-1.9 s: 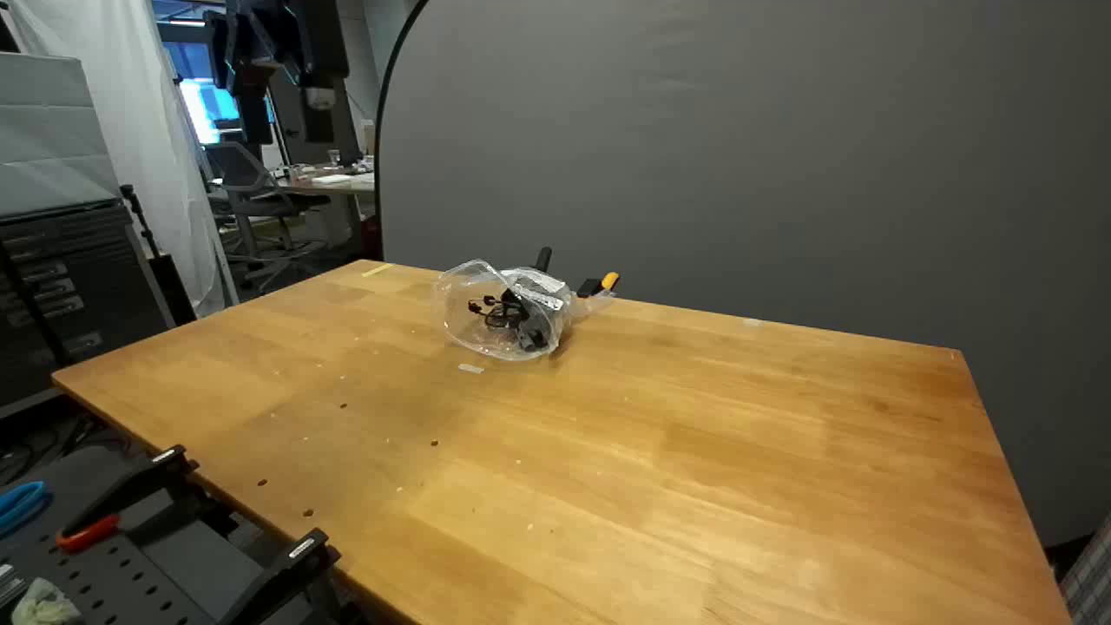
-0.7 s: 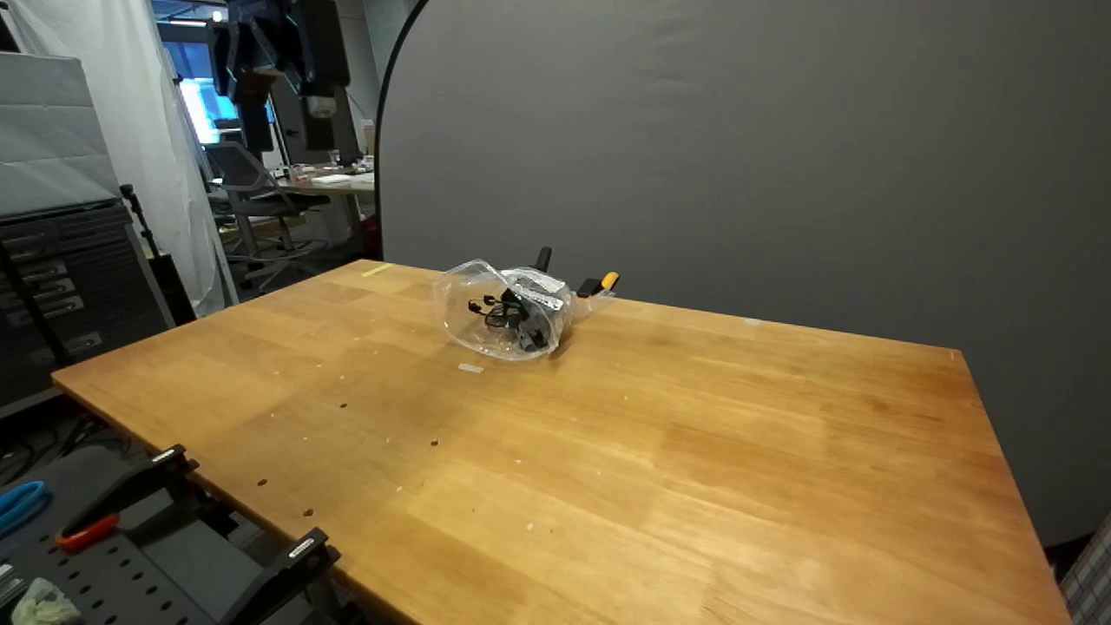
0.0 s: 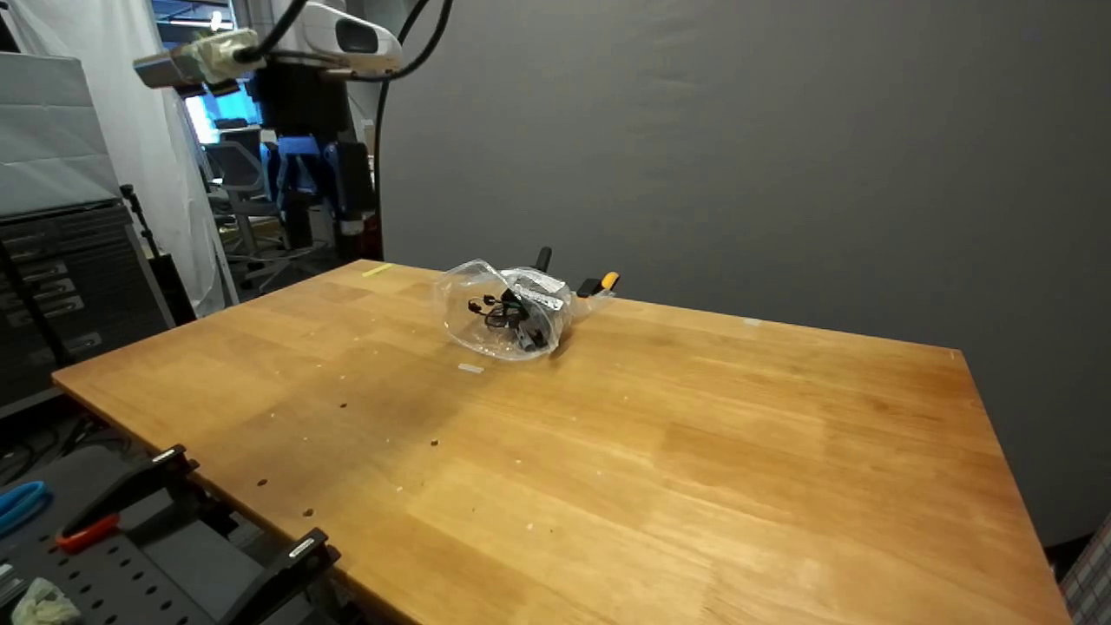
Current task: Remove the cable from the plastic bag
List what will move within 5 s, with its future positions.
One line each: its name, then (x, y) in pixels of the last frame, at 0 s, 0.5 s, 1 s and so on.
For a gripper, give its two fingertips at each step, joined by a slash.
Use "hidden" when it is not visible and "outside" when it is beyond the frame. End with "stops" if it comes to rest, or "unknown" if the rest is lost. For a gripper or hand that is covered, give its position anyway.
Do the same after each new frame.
gripper: (353, 260)/(306, 250) (390, 305)/(351, 290) (443, 330)/(412, 309) (498, 328)/(474, 302) (511, 324)/(496, 293) (504, 332)/(496, 299) (491, 326)/(485, 292) (459, 327)/(456, 292) (448, 334)/(445, 299) (466, 346)/(460, 312) (491, 329)/(482, 296)

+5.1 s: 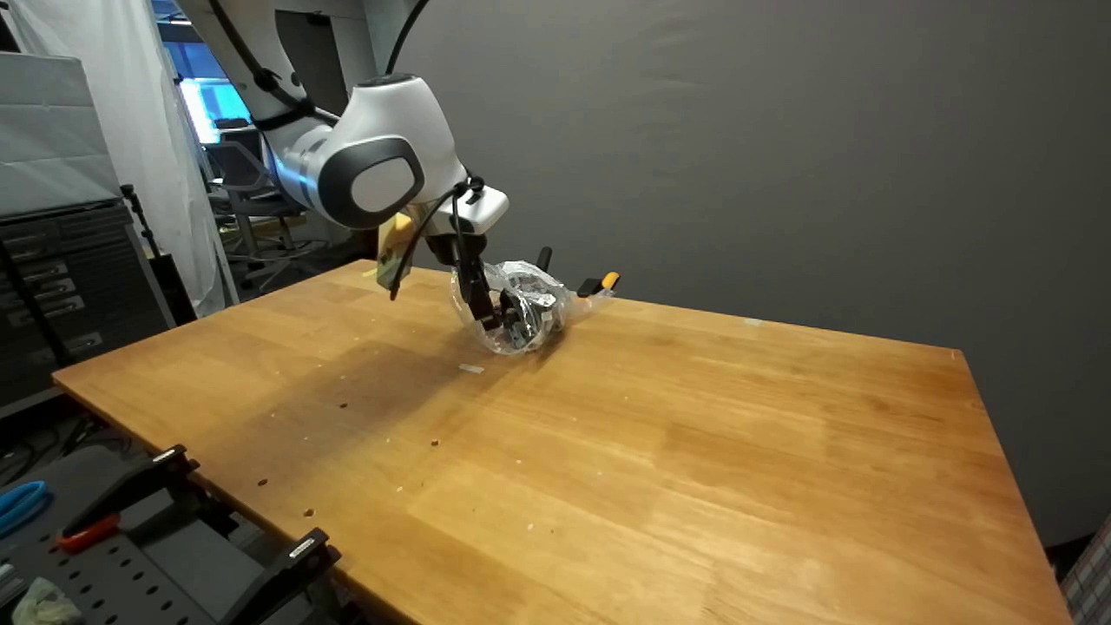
black cable with brackets: (512, 318) (513, 318) (511, 319) (511, 319) (513, 316) (512, 314) (510, 314) (496, 312) (460, 312) (442, 316) (424, 320)
gripper: (493, 327)/(484, 294) (499, 320)/(490, 287) (495, 322)/(487, 289) (501, 321)/(493, 292) (502, 308)/(499, 298) (490, 312)/(489, 310) (486, 304)/(485, 304) (454, 259)/(454, 260) (405, 202)/(405, 204) (372, 189)/(372, 191) (264, 174)/(263, 174)

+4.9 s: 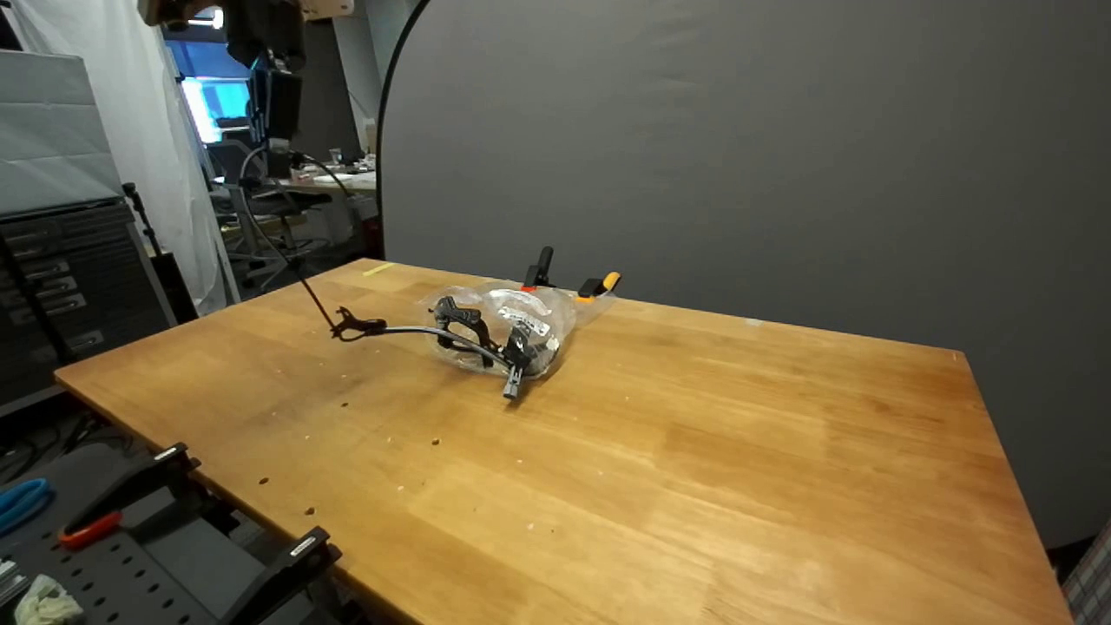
black cable with brackets: (427, 319) (404, 323) (377, 337) (382, 340) (386, 345) (392, 351) stops
gripper: (280, 177)/(279, 178) (181, 153)/(179, 153) (227, 225)/(226, 224) (282, 270)/(281, 270) (314, 280)/(305, 275) (365, 257)/(345, 249) (388, 257)/(352, 256) (362, 281)/(312, 278) (363, 297)/(312, 287) (363, 324)/(312, 312) (385, 335)/(333, 328)

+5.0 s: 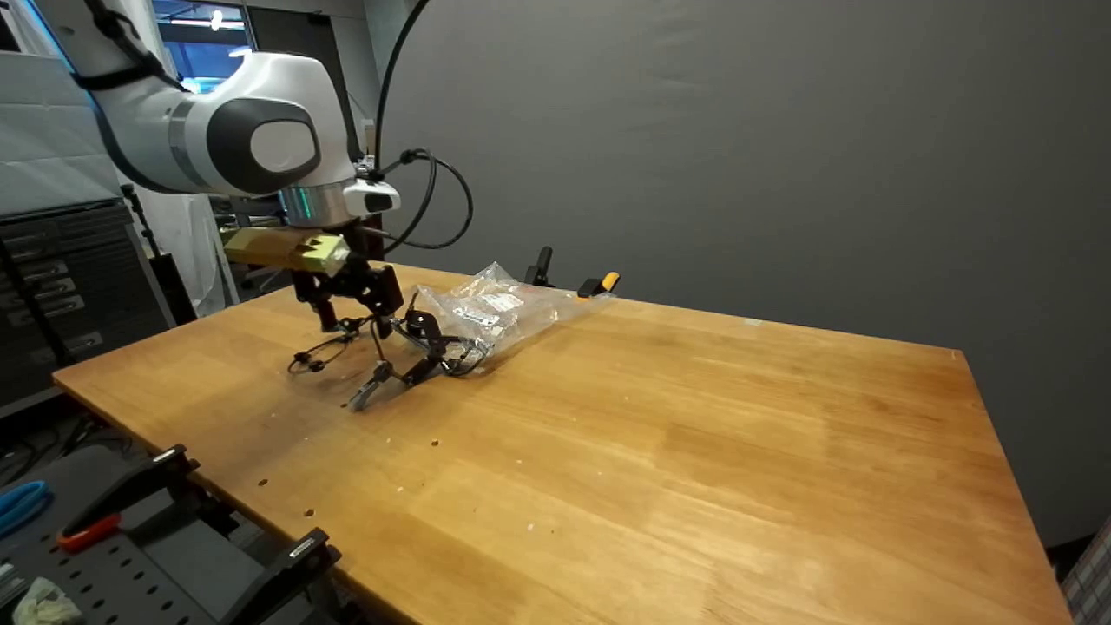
black cable with brackets: (394, 352) (396, 353) (398, 355) (398, 362) (398, 368) (409, 363) (432, 359) (471, 371) (528, 384) (546, 389) (538, 388)
gripper: (385, 335)/(333, 328) (415, 337)/(374, 334) (404, 338)/(392, 337) (401, 326)/(398, 326) (405, 309)/(402, 310) (407, 286)/(404, 286) (436, 285)/(434, 284) (490, 311)/(489, 310) (568, 295)/(567, 294) (549, 316)/(544, 304) (507, 318)/(503, 300)

